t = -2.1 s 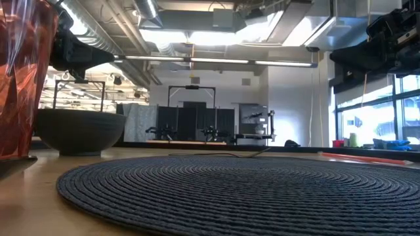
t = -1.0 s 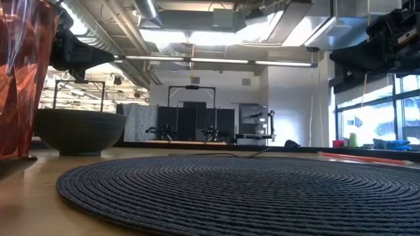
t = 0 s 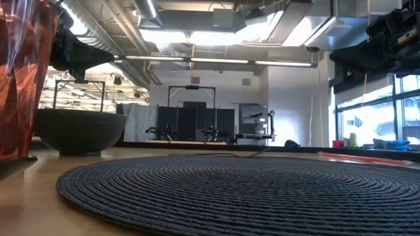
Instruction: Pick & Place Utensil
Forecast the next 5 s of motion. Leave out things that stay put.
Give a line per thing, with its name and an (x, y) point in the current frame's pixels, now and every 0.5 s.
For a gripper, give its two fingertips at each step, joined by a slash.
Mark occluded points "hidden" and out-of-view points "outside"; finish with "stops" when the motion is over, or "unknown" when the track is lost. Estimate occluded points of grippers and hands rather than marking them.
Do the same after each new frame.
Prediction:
robot's left gripper: (113, 59)/(113, 58) (113, 59)/(113, 58) (113, 59)/(113, 58) (113, 59)/(113, 58) (114, 46)/(114, 46) (115, 40)/(115, 40) (115, 43)/(115, 43) (115, 41)/(115, 41) (115, 44)/(115, 44) (115, 45)/(115, 44) (116, 48)/(116, 48)

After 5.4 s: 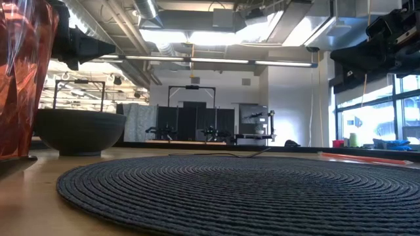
dark bowl: (80, 131) (80, 131) (80, 131) (80, 131) (80, 131) (80, 131) (80, 131) (80, 131) (80, 131) (90, 126) (112, 115)
robot's right gripper: (336, 59)/(334, 61) (320, 42)/(319, 43) (249, 35)/(249, 35) (191, 64)/(191, 64) (176, 63)/(176, 63) (143, 82)/(142, 82) (141, 107)/(133, 98) (127, 108)/(119, 96) (117, 123)/(110, 109) (115, 122)/(114, 120) (128, 119)/(128, 118)

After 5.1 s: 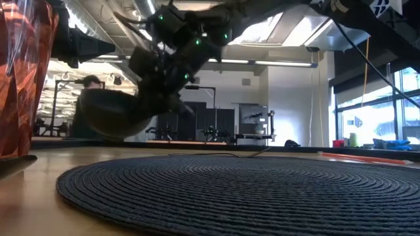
dark bowl: (115, 114) (148, 93) (190, 88) (233, 83) (272, 77) (273, 92) (274, 107) (275, 121) (277, 125) (278, 128) (279, 128)
robot's right gripper: (134, 117)/(134, 116) (171, 80)/(170, 80) (243, 41)/(242, 42) (290, 65)/(289, 65) (301, 63)/(300, 63) (307, 55)/(305, 56) (316, 96)/(314, 97) (313, 106)/(311, 106) (318, 108)/(315, 108) (330, 106)/(312, 106) outside

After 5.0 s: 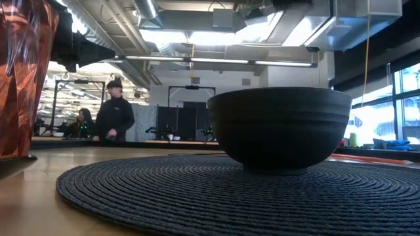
robot's left gripper: (115, 55)/(115, 55) (115, 55)/(115, 55) (115, 55)/(115, 55) (115, 55)/(115, 55) (115, 55)/(115, 55) (115, 55)/(115, 55) (115, 55)/(115, 55) (114, 38)/(114, 38) (108, 24)/(108, 23) outside outside
robot's right gripper: outside outside outside (342, 3)/(342, 3) (341, 28)/(340, 28) (332, 57)/(332, 57) (334, 56)/(334, 56) (334, 51)/(334, 51) (335, 50)/(335, 50) stops

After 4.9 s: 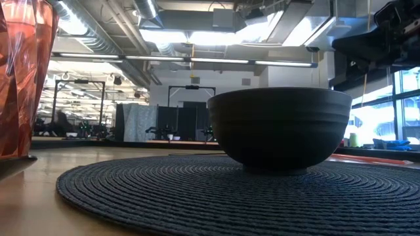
red translucent cup: (16, 77) (16, 77) (16, 77) (16, 77) (15, 77) (14, 76) (13, 76) (20, 72) (163, 32) (253, 47) (271, 82)
metal fork: (220, 155) (220, 155) (220, 155) (220, 155) (220, 155) (220, 155) (220, 155) (220, 155) (220, 155) (220, 155) (207, 154)
robot's left gripper: outside outside outside outside (43, 9)/outside (44, 32)/(18, 15) (55, 54)/(31, 43) (50, 37)/(49, 37) outside (244, 47)/(244, 47) (266, 76)/(266, 76)

